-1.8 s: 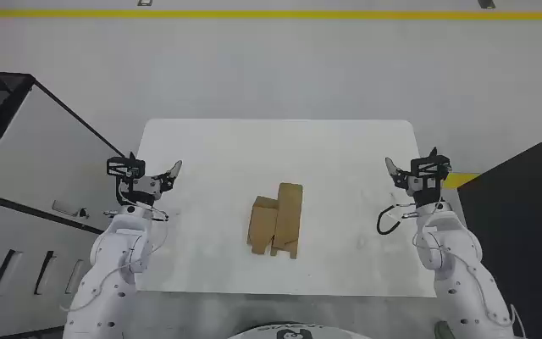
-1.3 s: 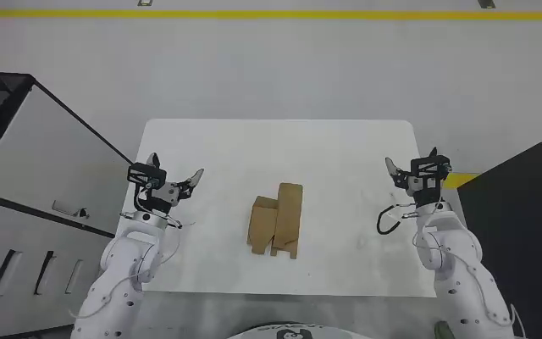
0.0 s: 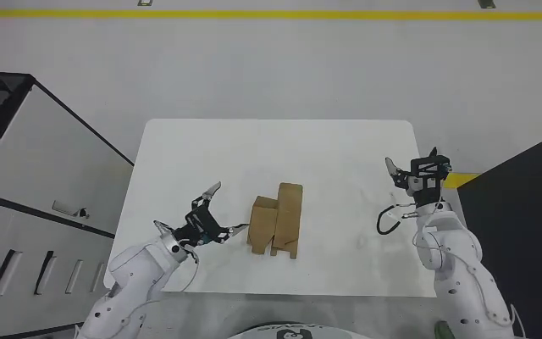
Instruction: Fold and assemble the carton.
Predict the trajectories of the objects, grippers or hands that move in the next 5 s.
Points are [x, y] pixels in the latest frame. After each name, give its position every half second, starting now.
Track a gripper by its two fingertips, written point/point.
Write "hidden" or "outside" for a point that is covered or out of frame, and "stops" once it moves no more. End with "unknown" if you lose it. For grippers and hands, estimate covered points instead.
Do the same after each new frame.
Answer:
brown cardboard carton: [276, 221] [276, 221] [276, 221] [276, 221] [276, 221] [276, 221] [277, 220] [280, 212] [287, 213] [291, 199] [289, 198]
robot's left gripper: [216, 180]/[249, 226] [241, 201]/[262, 247] [255, 216]/[266, 257] [257, 221]/[263, 257] [259, 224]/[262, 259] [257, 224]/[260, 258] [261, 228]/[263, 249] [268, 226]/[268, 226] [278, 208]/[278, 209] [278, 199]/[278, 199] [272, 195]/[272, 195]

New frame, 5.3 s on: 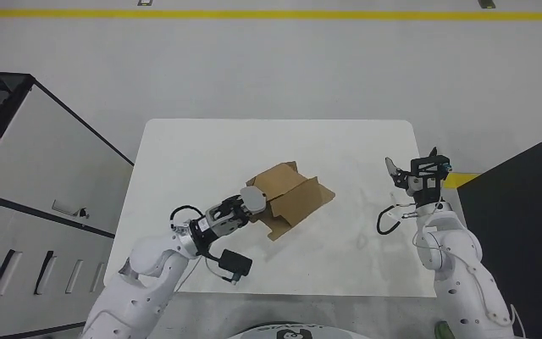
brown cardboard carton: [288, 197] [275, 202] [273, 188] [273, 189] [273, 189] [273, 190] [274, 194] [288, 228] [297, 227] [313, 224] [323, 216]
robot's left gripper: [266, 194]/[266, 194] [240, 199]/[240, 199] [226, 185]/[227, 185] [225, 186]/[226, 186] [212, 186]/[213, 186] [211, 182]/[212, 182] [209, 177]/[210, 177] [234, 233]/[234, 233] [230, 208]/[231, 208] [242, 208]/[243, 208] [280, 204]/[281, 204]

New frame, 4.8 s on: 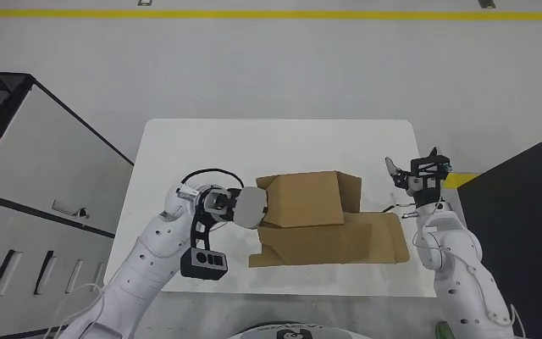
brown cardboard carton: [322, 223] [325, 205] [327, 191] [319, 179] [315, 165] [305, 168] [303, 178] [304, 182] [306, 187] [307, 192] [310, 195]
robot's left gripper: [268, 211]/[269, 211] [290, 195]/[290, 195] [292, 189]/[292, 189] [295, 182]/[295, 182] [282, 158]/[282, 158] [277, 159]/[277, 159] [273, 169]/[273, 169] [271, 173]/[271, 173] [276, 177]/[276, 177] [276, 185]/[276, 186] [281, 192]/[282, 193]
robot's right gripper: [383, 160]/[439, 152] [383, 160]/[439, 152] [383, 160]/[439, 152] [383, 160]/[439, 152] [379, 159]/[433, 148] [371, 162]/[418, 144] [371, 162]/[408, 134] [374, 160]/[394, 140] [378, 157]/[381, 150] [401, 142]/[361, 173] [417, 126]/[361, 178]

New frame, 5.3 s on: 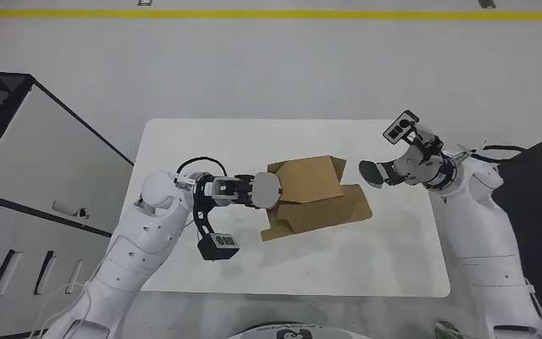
brown cardboard carton: [313, 197] [316, 197] [317, 195] [320, 196] [324, 195] [321, 200] [319, 204] [324, 204] [330, 204] [332, 203] [330, 197]
robot's left gripper: [283, 192]/[283, 192] [287, 193]/[287, 193] [286, 190]/[287, 190] [289, 189]/[290, 189] [295, 188]/[295, 188] [295, 191]/[296, 191] [295, 197]/[295, 197] [298, 194]/[298, 194] [301, 196]/[301, 196] [298, 191]/[306, 199] [268, 172]/[301, 195]
robot's right gripper: [416, 122]/[359, 178] [402, 108]/[352, 178] [388, 120]/[345, 187] [384, 127]/[342, 187] [367, 146]/[336, 186] [345, 168]/[329, 191] [344, 169]/[331, 188] [336, 178]/[326, 190] [334, 188]/[331, 192] stops

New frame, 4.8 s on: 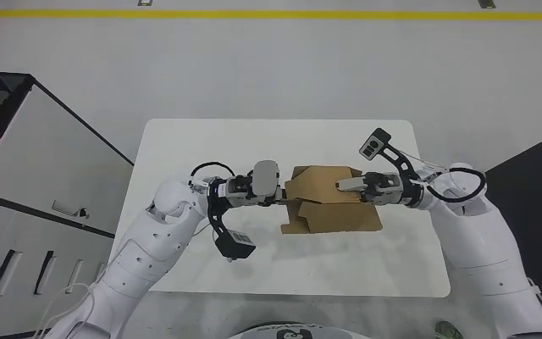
brown cardboard carton: [331, 200] [329, 192] [334, 189] [338, 185] [339, 187] [337, 192] [334, 193] [329, 195] stops
robot's left gripper: [274, 175]/[302, 195] [266, 166]/[299, 190] [265, 165]/[297, 192] [268, 168]/[287, 191] [289, 188]/[289, 189] [295, 190]/[295, 190] [303, 190]/[303, 190] [316, 194]/[316, 194] [313, 190]/[313, 190] [321, 194]/[320, 194] [321, 196]/[321, 196]
robot's right gripper: [334, 190]/[334, 191] [330, 188]/[330, 189] [333, 185]/[333, 185] [343, 181]/[343, 181] [344, 180]/[343, 180] [339, 189]/[338, 189] [331, 190]/[331, 190] [328, 191]/[328, 191] [328, 191]/[328, 190] [325, 193]/[325, 193] [325, 194]/[325, 194]

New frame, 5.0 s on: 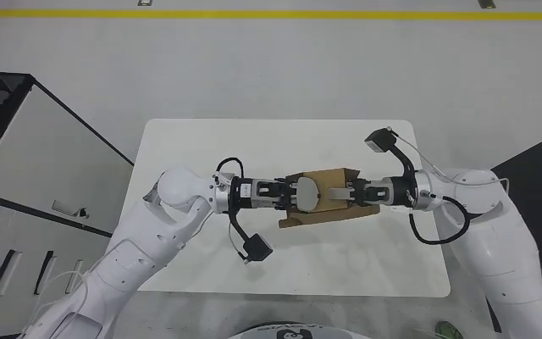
brown cardboard carton: [328, 197] [333, 189] [335, 187] stops
robot's left gripper: [321, 196]/[321, 196] [316, 191]/[316, 191] [308, 183]/[308, 183] [306, 186]/[306, 186] [295, 166]/[295, 167] [273, 139]/[273, 140] [251, 124]/[252, 125] [245, 135]/[245, 135] [247, 141]/[248, 142] [253, 166]/[253, 166] [263, 180]/[263, 180]
robot's right gripper: [325, 194]/[325, 194] [331, 187]/[331, 187] [337, 185]/[337, 185] [338, 185]/[338, 185] [342, 182]/[341, 182] stops

